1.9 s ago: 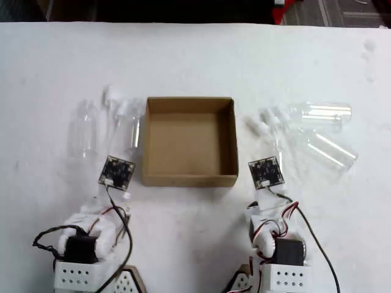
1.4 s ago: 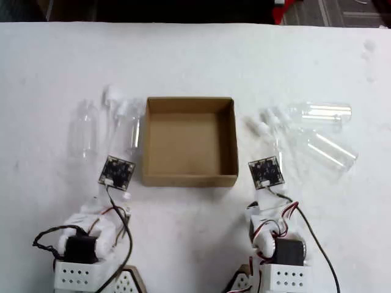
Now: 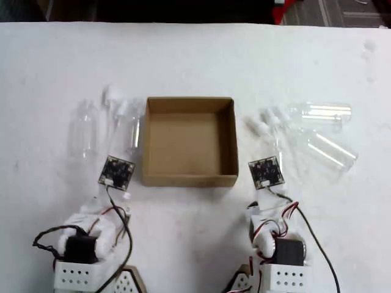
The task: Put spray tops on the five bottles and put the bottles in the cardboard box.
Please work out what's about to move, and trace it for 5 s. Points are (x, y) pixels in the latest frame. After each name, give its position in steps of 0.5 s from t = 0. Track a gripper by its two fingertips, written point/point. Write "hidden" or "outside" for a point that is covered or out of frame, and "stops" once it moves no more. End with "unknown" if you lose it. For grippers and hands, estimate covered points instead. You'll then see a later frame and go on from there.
right gripper: (257, 200)/(262, 199) (257, 200)/(262, 199) (257, 200)/(262, 199) (257, 200)/(262, 199) (257, 200)/(262, 199) (257, 200)/(262, 199) (257, 200)/(262, 199) (257, 200)/(262, 199) (257, 200)/(262, 199) (257, 189)/(263, 188) (260, 138)/(265, 137)

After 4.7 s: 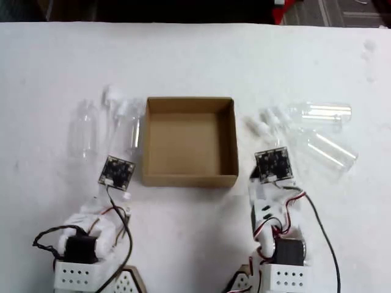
left gripper: (114, 197)/(119, 198) (114, 197)/(119, 198) (114, 197)/(119, 198) (105, 190)/(109, 192) (71, 167)/(76, 169) (60, 139)/(65, 140) (74, 104)/(80, 105) (82, 96)/(101, 94) (83, 101)/(106, 97) (82, 106)/(103, 102) (81, 110)/(100, 107)
right gripper: (258, 163)/(264, 162) (255, 138)/(260, 138) (243, 139)/(249, 138) (235, 140)/(241, 138) stops

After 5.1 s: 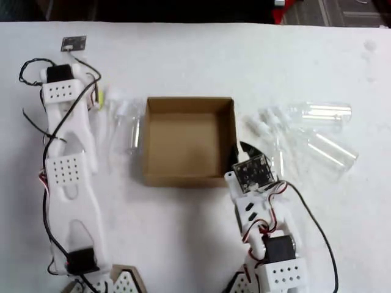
clear plastic bottle: (86, 130) (85, 119) (95, 118) (93, 126) (93, 125) (145, 126) (152, 102) (157, 104) (160, 107) (162, 107) (163, 110)
left gripper: (81, 111)/(100, 108) (78, 91)/(97, 88) (89, 82)/(109, 81) (89, 83)/(110, 83) (88, 94)/(108, 95) (142, 95)/(160, 98) (142, 70)/(158, 71) (152, 74)/(166, 76) (157, 78)/(171, 80) (159, 76)/(174, 78) (153, 78)/(169, 78)

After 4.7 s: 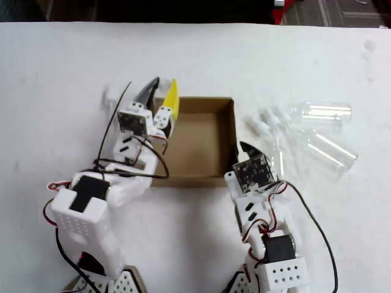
left gripper: (159, 77)/(175, 78) (149, 79)/(166, 78) (140, 81)/(157, 79) (141, 82)/(163, 79) (147, 83)/(175, 81) (149, 82)/(175, 80) (118, 75)/(135, 73) (94, 78)/(102, 77) (91, 83)/(96, 83) stops
right gripper: (235, 143)/(240, 141) (235, 143)/(240, 141) (235, 143)/(240, 141) (235, 143)/(240, 141) (235, 143)/(240, 141) (235, 143)/(240, 141) (235, 143)/(240, 141) (235, 143)/(240, 141) (233, 142)/(240, 140) (206, 137)/(212, 133) (196, 139)/(202, 136)

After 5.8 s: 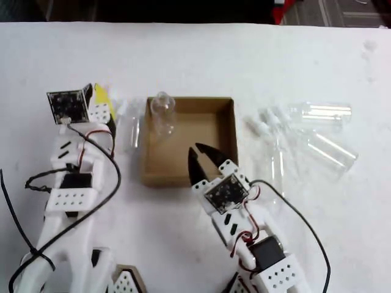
left gripper: (90, 83)/(96, 83) (92, 83)/(97, 83) (92, 83)/(97, 83) (92, 83)/(97, 83) (92, 83)/(97, 82) (93, 82)/(98, 82) (94, 81)/(100, 81) (100, 81)/(107, 80) (120, 86)/(132, 85) (127, 99)/(142, 100) (128, 105)/(144, 106)

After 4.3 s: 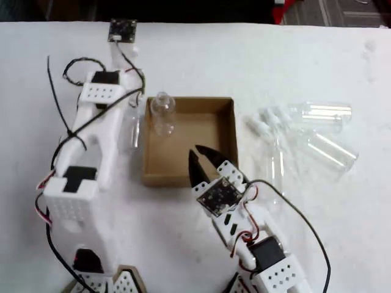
clear plastic bottle: (133, 127) (130, 129) (130, 133) (129, 137) (130, 139) (129, 140) (129, 140) (133, 140) (132, 145) stops
left gripper: (126, 95)/(141, 95) (128, 105)/(144, 106) (127, 104)/(144, 106) (126, 104)/(145, 105) (126, 107)/(146, 107) (122, 110)/(140, 110) (121, 110)/(139, 110) (124, 110)/(145, 109) (125, 114)/(146, 114) (124, 110)/(146, 109) (124, 110)/(146, 109)

